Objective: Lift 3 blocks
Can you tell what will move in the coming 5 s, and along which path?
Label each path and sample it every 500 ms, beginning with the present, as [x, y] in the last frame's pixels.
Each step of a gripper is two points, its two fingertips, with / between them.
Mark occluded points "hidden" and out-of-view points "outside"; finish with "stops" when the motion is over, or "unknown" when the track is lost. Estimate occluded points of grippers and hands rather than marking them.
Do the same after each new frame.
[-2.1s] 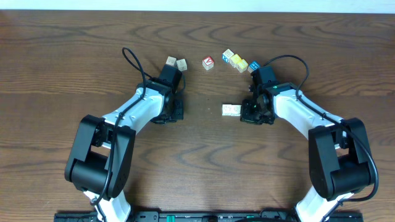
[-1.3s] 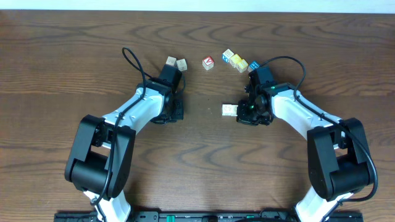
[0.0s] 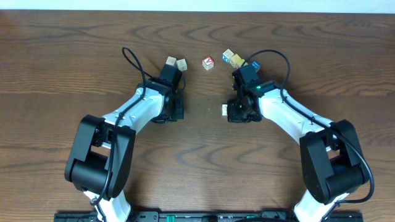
robot's left gripper: [171, 116]/[172, 116] [171, 116]/[172, 116] [171, 116]/[172, 116] [171, 116]/[172, 116] [171, 117]/[172, 117] [172, 117]/[173, 117] [180, 114]/[181, 114] [185, 116]/[186, 116] [210, 120]/[211, 120] [220, 118]/[221, 118] [223, 119]/[223, 119]
robot's right gripper: [234, 117]/[234, 117] [251, 95]/[251, 95] [257, 105]/[257, 105] [254, 109]/[254, 109] [251, 109]/[251, 109] [251, 109]/[251, 109] [248, 89]/[248, 89] [234, 91]/[234, 91] [232, 89]/[232, 89] [233, 92]/[233, 92] [232, 95]/[232, 95]

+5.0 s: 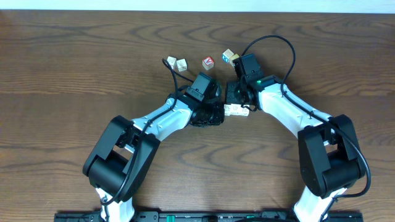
robot's left gripper: [223, 119]/[223, 119] [223, 118]/[224, 118] [223, 118]/[224, 118] [223, 118]/[224, 118] [223, 118]/[224, 118] [223, 118]/[224, 118] [220, 117]/[221, 117] [198, 112]/[199, 112] [186, 116]/[187, 116] stops
robot's right gripper: [232, 95]/[232, 95] [231, 98]/[231, 98] [231, 100]/[231, 100] [231, 101]/[231, 101] [231, 102]/[231, 102] [231, 101]/[231, 101] [243, 88]/[243, 88] [260, 87]/[260, 87] [242, 97]/[242, 97] [242, 97]/[242, 97] [241, 100]/[241, 100]

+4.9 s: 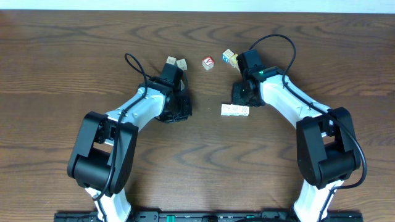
robot's left gripper: [186, 116]/[187, 116] [186, 116]/[187, 116] [186, 116]/[187, 116] [186, 116]/[187, 116] [185, 116]/[186, 116] [155, 98]/[156, 98] [177, 84]/[177, 84] [192, 98]/[192, 98] [202, 107]/[202, 107] [204, 105]/[205, 105] [205, 106]/[206, 106]
robot's right gripper: [241, 100]/[241, 100] [239, 100]/[239, 100] [239, 101]/[239, 101] [239, 100]/[239, 100] [267, 85]/[267, 85] [297, 95]/[298, 95] [275, 107]/[275, 107] [266, 108]/[266, 108] [259, 113]/[259, 113] [253, 109]/[253, 109] [251, 109]/[251, 109]

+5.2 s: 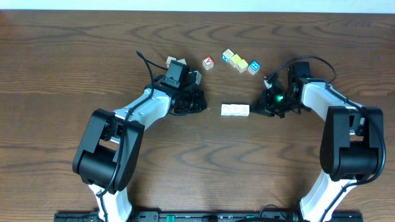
robot's left gripper: [205, 106]/[206, 106] [205, 106]/[206, 106] [208, 108]/[209, 107] [211, 107]/[212, 107] [217, 107]/[218, 107] [218, 109]/[219, 109] [214, 106]/[215, 106] [217, 107]/[218, 107] stops

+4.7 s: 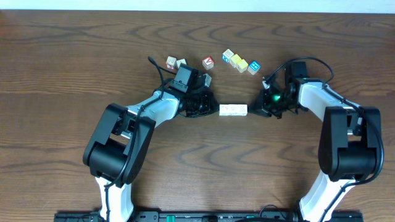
white wooden picture block: [224, 110] [224, 110] [223, 110] [223, 109] [222, 108] [222, 107] [222, 106] [222, 105] [222, 104] stops
white wooden picture block: [233, 110] [233, 109] [233, 109] [232, 109] [231, 108] [231, 108] [231, 107] [231, 106] [231, 105] [231, 103] [231, 101]
white wooden picture block: [243, 110] [242, 109] [242, 109] [242, 109] [241, 109] [240, 108] [240, 108] [241, 107] [241, 106] [240, 104] [240, 102]
robot's left gripper: [218, 108]/[219, 108] [218, 109]/[218, 109] [218, 109]/[218, 109] [218, 109]/[218, 109] [217, 107]/[218, 107] [217, 107]/[217, 107] [217, 107]/[217, 106] [218, 103]/[219, 103] [217, 103]/[217, 103] [216, 101]/[217, 101] [216, 100]/[217, 99]

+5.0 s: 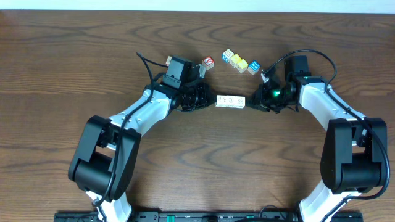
white wooden picture block: [221, 101] [222, 97] [222, 97] [221, 96] [221, 94] stops
white wooden picture block: [231, 101] [232, 99] [232, 98] [231, 95] [232, 94] stops
white wooden picture block: [240, 102] [241, 101] [241, 98] [241, 94] stops
robot's left gripper: [216, 100]/[217, 99] [218, 95]/[219, 95] [218, 95]/[218, 95] [216, 95]/[216, 95] [217, 92]/[217, 92] stops
robot's right gripper: [244, 103]/[244, 103] [243, 101]/[243, 101] [245, 97]/[245, 97] [245, 91]/[245, 91] stops

